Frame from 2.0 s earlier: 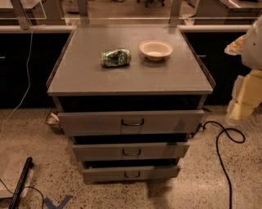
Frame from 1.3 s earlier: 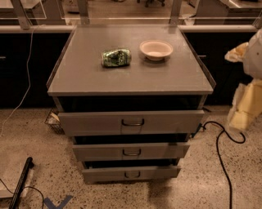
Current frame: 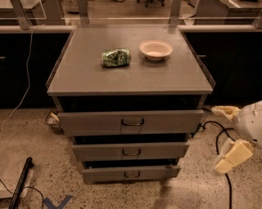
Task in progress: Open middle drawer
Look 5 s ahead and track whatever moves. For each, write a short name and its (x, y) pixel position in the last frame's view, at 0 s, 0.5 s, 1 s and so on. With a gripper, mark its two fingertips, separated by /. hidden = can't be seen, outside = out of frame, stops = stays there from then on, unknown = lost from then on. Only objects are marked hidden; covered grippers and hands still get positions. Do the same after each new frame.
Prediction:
robot gripper: (212, 109)/(215, 172) (202, 120)/(202, 181) (195, 127)/(193, 185) (189, 131)/(188, 186) (183, 136)/(183, 188) (182, 135)/(181, 187) (180, 135)/(179, 188) (175, 139)/(169, 188) (173, 141)/(165, 187) (171, 141)/(162, 183) (168, 142)/(158, 182)

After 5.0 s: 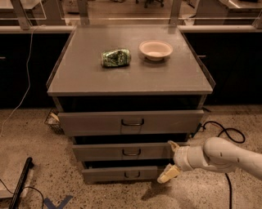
grey drawer with black handle: (131, 148) (131, 148) (131, 147) (131, 147) (131, 147) (131, 147) (131, 147) (131, 147) (131, 150) (131, 152) (131, 153)
robot gripper: (168, 142)/(158, 182) (164, 143)/(154, 181) (161, 141)/(151, 179) (160, 139)/(149, 176) (158, 136)/(147, 173) (157, 136)/(147, 171) (157, 136)/(146, 171) (155, 138)/(145, 164) (151, 142)/(146, 154) (149, 147)/(146, 156) (149, 149)/(147, 157)

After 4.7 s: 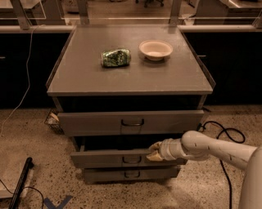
grey drawer with black handle: (131, 153) (131, 153) (131, 153) (131, 152) (131, 154) (131, 156) (131, 158) stops
robot gripper: (149, 149)/(147, 157) (149, 149)/(147, 157) (149, 147)/(146, 156) (149, 146)/(146, 155) (149, 149)/(146, 158) (149, 152)/(147, 161) (150, 154)/(147, 163) (150, 156)/(148, 165) (153, 151)/(148, 170) (157, 145)/(149, 177) (157, 148)/(150, 176)

